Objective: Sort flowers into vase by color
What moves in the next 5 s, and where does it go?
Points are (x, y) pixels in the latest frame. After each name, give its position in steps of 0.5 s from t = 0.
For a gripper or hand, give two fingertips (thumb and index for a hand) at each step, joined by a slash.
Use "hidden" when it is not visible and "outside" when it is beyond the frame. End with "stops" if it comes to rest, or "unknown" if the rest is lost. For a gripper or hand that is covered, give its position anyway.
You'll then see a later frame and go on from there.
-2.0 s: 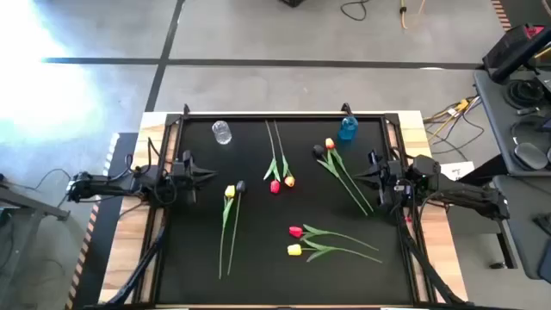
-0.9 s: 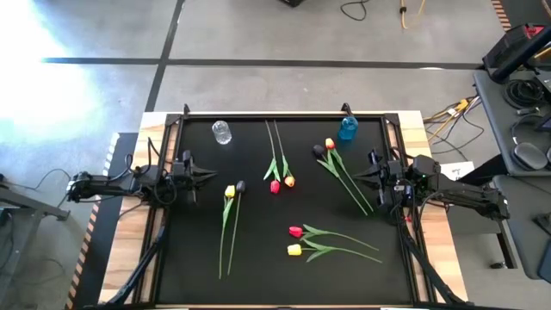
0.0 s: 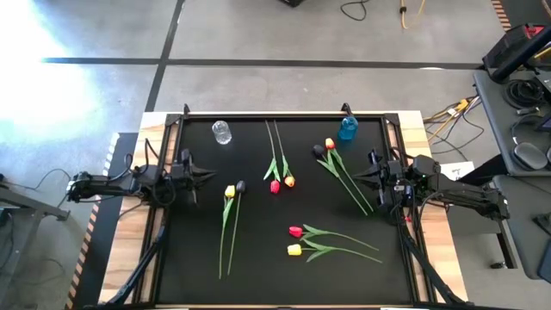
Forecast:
left gripper: (216, 171)/(216, 173) (214, 168)/(214, 170) (227, 168)/(226, 169) (240, 167)/(239, 169) (255, 168)/(254, 170) (266, 168)/(263, 169) (270, 163)/(261, 161) (271, 159)/(260, 154) (269, 151)/(258, 145) (273, 147)/(261, 141) (275, 145)/(264, 140)
hand on the left: outside outside outside outside outside outside outside outside outside (222, 308)/(218, 306) (230, 306)/(228, 301)

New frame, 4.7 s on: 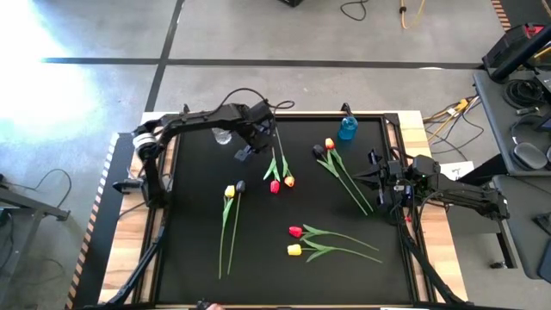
red tulip: (273, 166) (273, 166) (273, 166) (273, 166) (274, 165) (278, 162) (278, 162) (278, 162) (278, 162) (284, 158) (298, 146)
orange tulip: (284, 163) (284, 163) (284, 163) (284, 163) (285, 163) (287, 161) (287, 161) (287, 161) (287, 161) (293, 158) (307, 152)
left gripper: (275, 146)/(263, 140) (275, 145)/(265, 140) (276, 143)/(267, 140) (275, 142)/(268, 139) (273, 140)/(270, 139) (269, 138)/(267, 137) (272, 140)/(266, 138) (272, 139)/(267, 138) (271, 139)/(268, 138) (273, 138)/(271, 137) (278, 132)/(275, 132)
hand on the left: (222, 308)/(218, 306) (236, 304)/(235, 298) (249, 298)/(252, 291) (257, 294)/(261, 286) (255, 291)/(258, 283) (257, 290)/(260, 282) (255, 288)/(260, 281) (254, 287)/(259, 279) (254, 287)/(259, 279) (251, 286)/(256, 279) (242, 283)/(248, 275)

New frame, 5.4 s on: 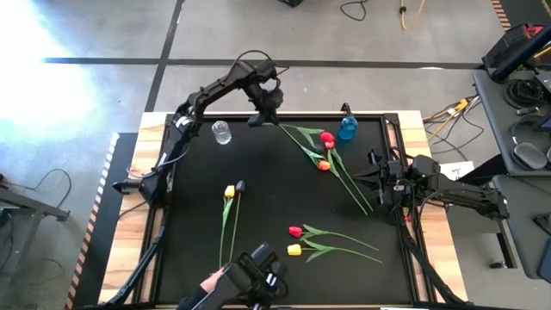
red tulip: (305, 131) (317, 122) (331, 114) (331, 121) stops
left gripper: (277, 123)/(275, 124) (290, 116)/(289, 118) (300, 106)/(299, 109) (283, 122)/(283, 127) (263, 132)/(263, 133) (249, 136)/(249, 138) (240, 143)/(240, 145) stops
right gripper: (352, 177)/(352, 178) (352, 177)/(352, 178) (352, 177)/(352, 178) (352, 177)/(352, 178) (352, 177)/(352, 178) (353, 175)/(353, 177) (354, 163)/(354, 165) (351, 139)/(351, 142) (345, 111)/(345, 115) (348, 109)/(348, 113) (354, 112)/(354, 118)

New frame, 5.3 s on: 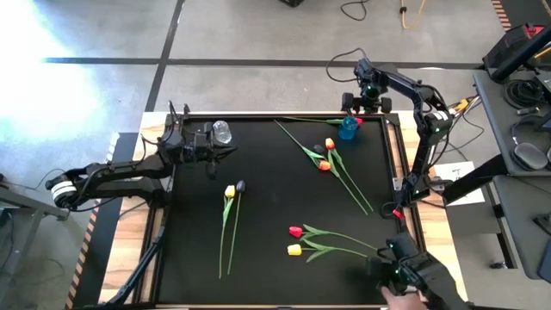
red tulip: (331, 121) (331, 121) (331, 121) (323, 115) (315, 109) (307, 102) (296, 109) (285, 115) (279, 119) (278, 120) (277, 123)
left gripper: (238, 147)/(238, 149) (238, 149)/(238, 151) (238, 149)/(238, 151) (243, 144)/(243, 147) (249, 139)/(249, 143) (255, 134)/(255, 139) (263, 129)/(263, 136) (272, 124)/(272, 133) stops
right gripper: (358, 114)/(358, 121) (357, 117)/(357, 125) (357, 121)/(357, 125) (345, 109)/(346, 113) (333, 97)/(334, 100) (321, 84)/(323, 88) (310, 92)/(311, 95) (298, 100)/(299, 103) (291, 104)/(292, 108) stops

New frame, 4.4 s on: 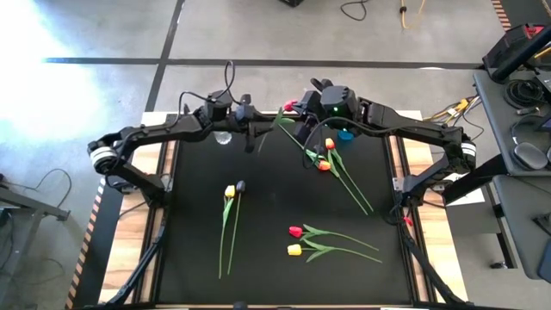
red tulip: (278, 120) (277, 123) (276, 126) (274, 127) (270, 126) (259, 130) (250, 137) (249, 143) (249, 145) (270, 139) (319, 123)
left gripper: (275, 118)/(274, 129) (274, 122)/(274, 130) (274, 126)/(274, 131) (272, 129)/(272, 132) (268, 129)/(268, 131) (258, 133)/(258, 135) (250, 140)/(250, 142) (250, 146)/(250, 148) (250, 147)/(250, 150) (251, 145)/(251, 154) (253, 144)/(252, 158)
right gripper: (291, 104)/(292, 108) (290, 106)/(291, 110) (288, 108)/(289, 112) (289, 108)/(289, 115) (294, 106)/(292, 117) (293, 122)/(294, 135) (274, 144)/(276, 155) (257, 150)/(259, 160) (255, 152)/(256, 157) (275, 144)/(275, 146) (319, 127)/(320, 129)

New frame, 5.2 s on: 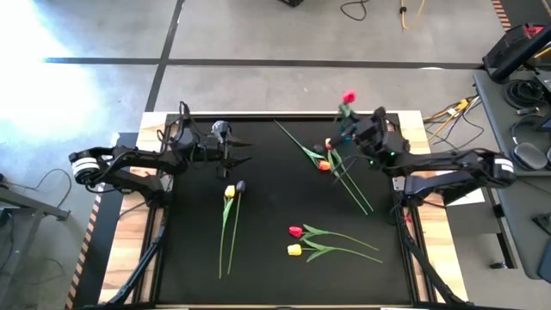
red tulip: (346, 113) (356, 99) (359, 100) (357, 99) (354, 99) (352, 98) (349, 91) (347, 86) stops
left gripper: (253, 144)/(252, 158) (253, 144)/(252, 158) (253, 144)/(252, 158) (253, 144)/(252, 158) (253, 144)/(252, 158) (253, 145)/(252, 158) (254, 148)/(252, 160) (254, 151)/(251, 163) (251, 155)/(250, 163) (249, 159)/(249, 163) (248, 162)/(248, 164)
right gripper: (344, 120)/(346, 121) (353, 106)/(356, 107) (356, 107)/(359, 108) (354, 106)/(357, 107) (352, 106)/(354, 107) (350, 106)/(352, 107) (344, 113)/(352, 114) (338, 121)/(350, 123) (330, 133)/(337, 136) (321, 146)/(324, 150) (316, 154)/(316, 158)

